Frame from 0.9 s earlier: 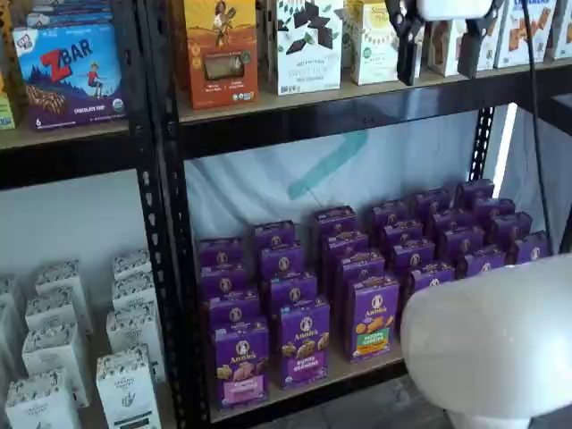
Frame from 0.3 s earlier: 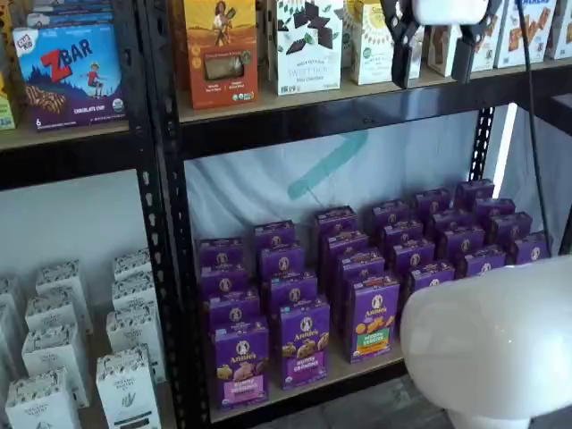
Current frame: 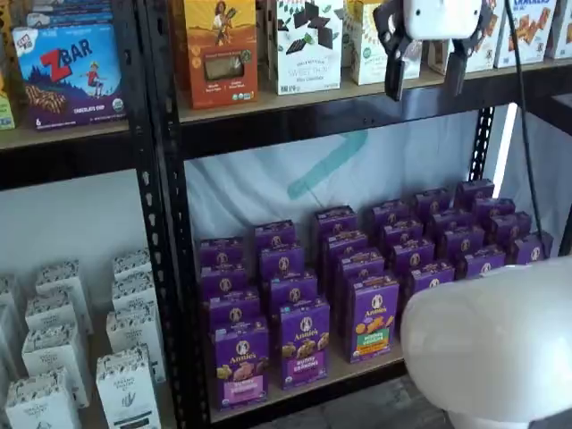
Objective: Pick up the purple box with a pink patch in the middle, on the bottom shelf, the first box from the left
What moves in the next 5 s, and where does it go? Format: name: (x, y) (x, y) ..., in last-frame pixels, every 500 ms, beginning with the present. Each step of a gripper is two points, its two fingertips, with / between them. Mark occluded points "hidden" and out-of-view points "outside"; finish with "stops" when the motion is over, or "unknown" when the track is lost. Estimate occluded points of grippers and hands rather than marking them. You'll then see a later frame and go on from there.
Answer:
white gripper with black fingers: (396, 100)/(456, 96) (384, 131)/(442, 125) (373, 176)/(428, 168) (356, 224)/(408, 216) (343, 265)/(393, 257) (332, 303)/(381, 294) (320, 335)/(368, 324) (309, 355)/(356, 342) (296, 363)/(343, 350) (282, 361)/(327, 350) (274, 356)/(318, 345)

